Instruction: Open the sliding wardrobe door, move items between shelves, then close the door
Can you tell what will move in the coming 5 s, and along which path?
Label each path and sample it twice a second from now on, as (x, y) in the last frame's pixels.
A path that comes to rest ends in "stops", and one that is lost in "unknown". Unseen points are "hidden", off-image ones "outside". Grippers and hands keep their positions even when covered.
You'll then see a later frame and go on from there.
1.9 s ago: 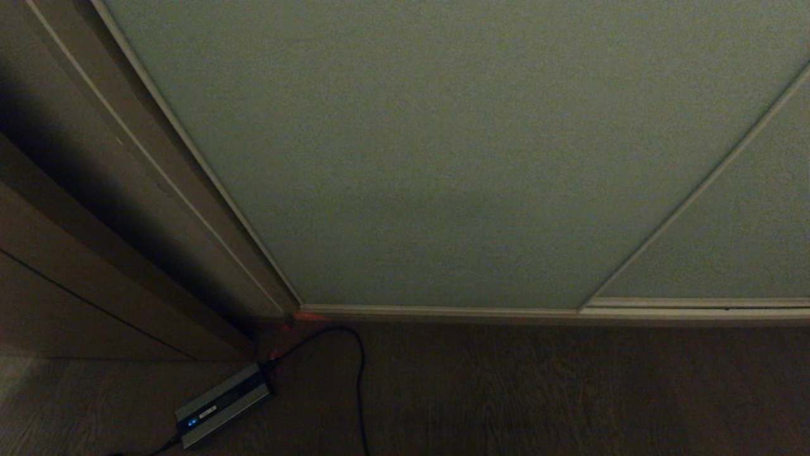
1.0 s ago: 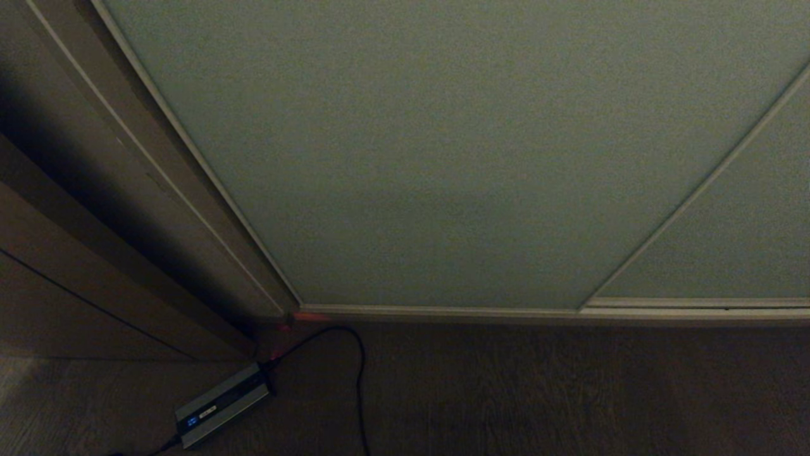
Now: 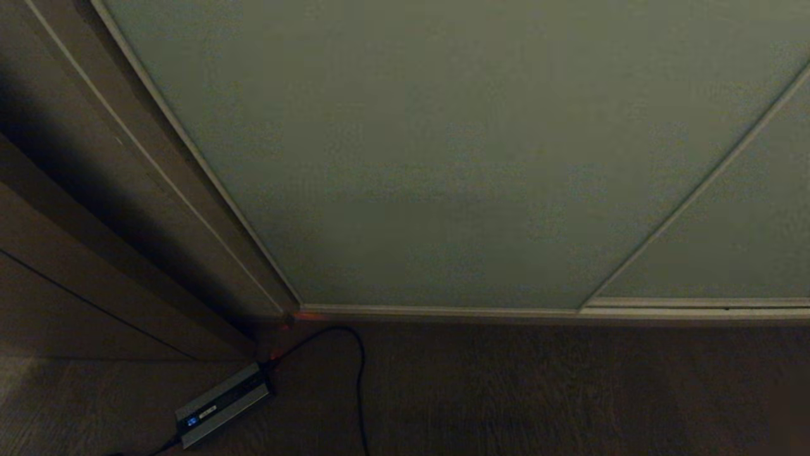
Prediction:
pale green sliding wardrobe door: (461, 134) (461, 134) (461, 134) (461, 134) (461, 134) (463, 134) (477, 136) (509, 139) (539, 143) (564, 146) (587, 148)

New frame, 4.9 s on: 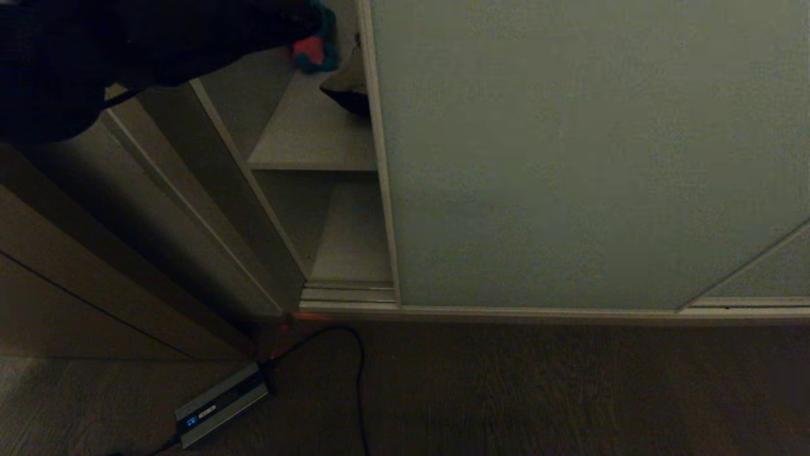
pale green sliding wardrobe door: (585, 148) (598, 150) (612, 152) (630, 155) (654, 160) (677, 166) (694, 175) (710, 183) (721, 194) (727, 202) (730, 211)
robot's left gripper: outside outside (383, 5) (435, 33) (476, 51) (324, 24) (59, 147) outside outside outside outside

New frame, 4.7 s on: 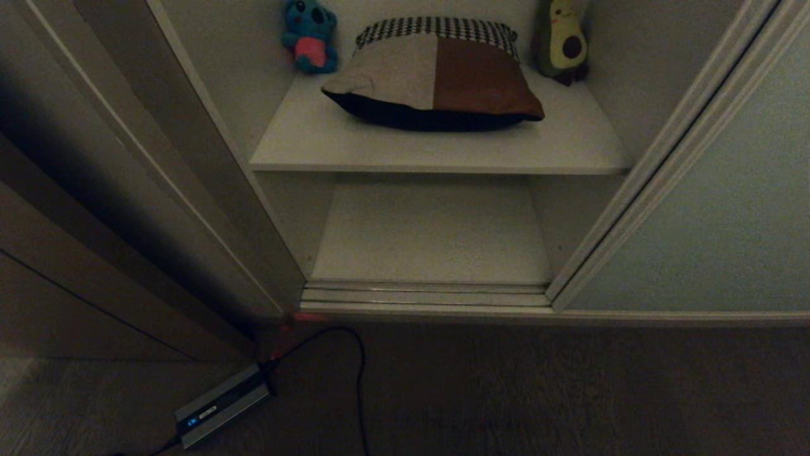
pale green sliding wardrobe door: (729, 205) (730, 216) (732, 227) (733, 238) (735, 258) stops
brown, beige and houndstooth cushion: (434, 75) (435, 79) (436, 83) (437, 88) (439, 98) stops
avocado plush toy: (562, 39) (564, 42) (567, 44) (570, 47) (576, 53) stops
robot's left gripper: outside outside outside outside outside outside outside outside outside outside (157, 101)
robot's right gripper: outside outside outside outside outside outside outside outside outside outside (799, 167)

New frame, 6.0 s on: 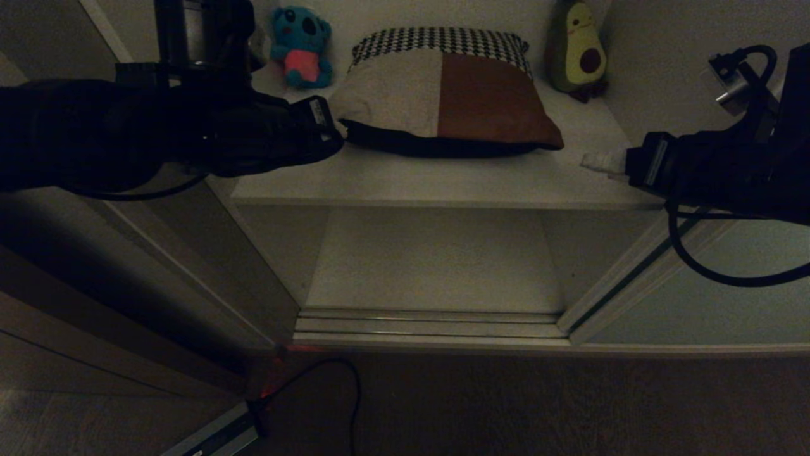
robot's left gripper: (302, 126) (319, 125) (318, 113) (324, 121) (323, 117) (324, 116) (325, 120) (327, 120) (327, 124) (323, 115) (324, 112)
robot's right gripper: (618, 158) (612, 158) (599, 156) (588, 147) (567, 137) (558, 126) (554, 125) (554, 125) (558, 133) (567, 140) (572, 151)

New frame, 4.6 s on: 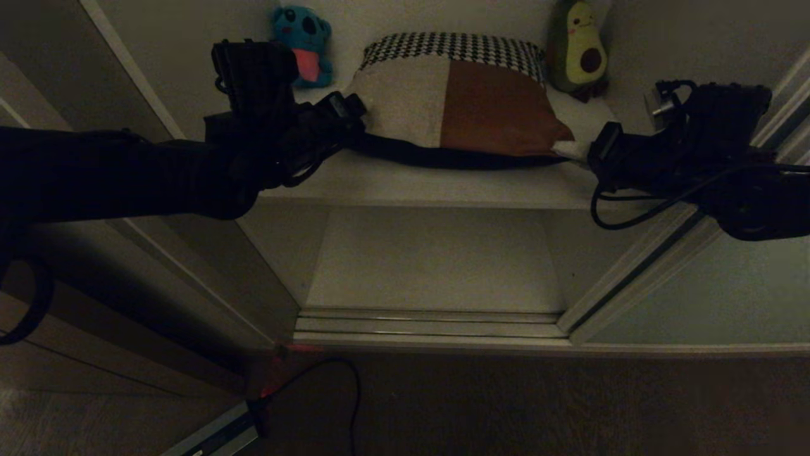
brown, beige and houndstooth cushion: (449, 101) (451, 103) (452, 105) (453, 105) (454, 105) (457, 108) (462, 114) (469, 126) (476, 138) (487, 143) (506, 155)
avocado plush toy: (577, 49) (577, 49) (577, 49) (577, 49) (577, 49) (577, 50) (577, 52) (563, 64) (554, 70) stops
robot's left gripper: (323, 114) (325, 113) (337, 126) (341, 117) (343, 119) (343, 119) (356, 130) (364, 128) (349, 128) (320, 106) (308, 103)
robot's right gripper: (568, 144) (573, 151) (573, 151) (571, 152) (571, 153) (571, 153) (577, 149) (606, 144) (645, 150) (682, 145) (762, 137)

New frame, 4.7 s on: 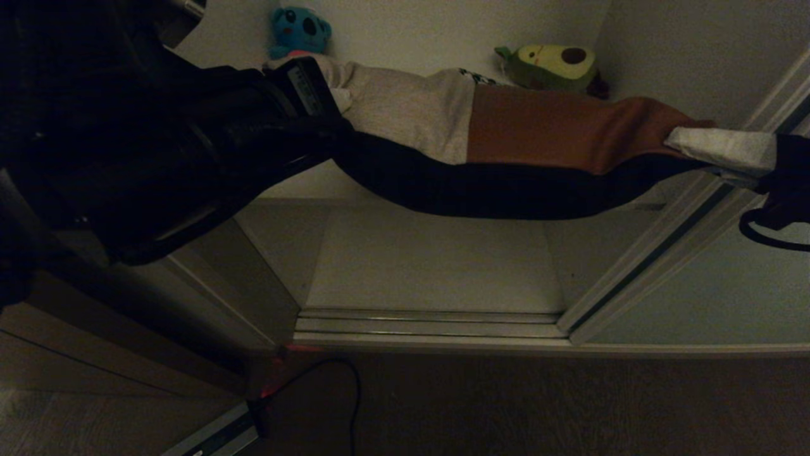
pale green sliding wardrobe door: (735, 258) (735, 258) (735, 256) (734, 237) (732, 218) (732, 213) (733, 213) (735, 213) (742, 210) (746, 207) (749, 204)
brown, beige and houndstooth cushion: (494, 144) (515, 162) (524, 174) (528, 198) (531, 222) (528, 241) (523, 258) (519, 274) (508, 299) stops
avocado plush toy: (553, 70) (553, 70) (551, 71) (546, 63) (541, 55) (543, 45) (548, 33) (554, 19) (592, 1) hidden hidden
robot's left gripper: (311, 91) (296, 96) (292, 97) (321, 110) (324, 104) (330, 128) (366, 189) (372, 211) (372, 240) (370, 249) (366, 244)
robot's right gripper: (713, 134) (807, 138) outside (797, 165) (792, 165) (785, 181) (720, 216) (703, 226) (687, 242) (682, 261) (688, 263)

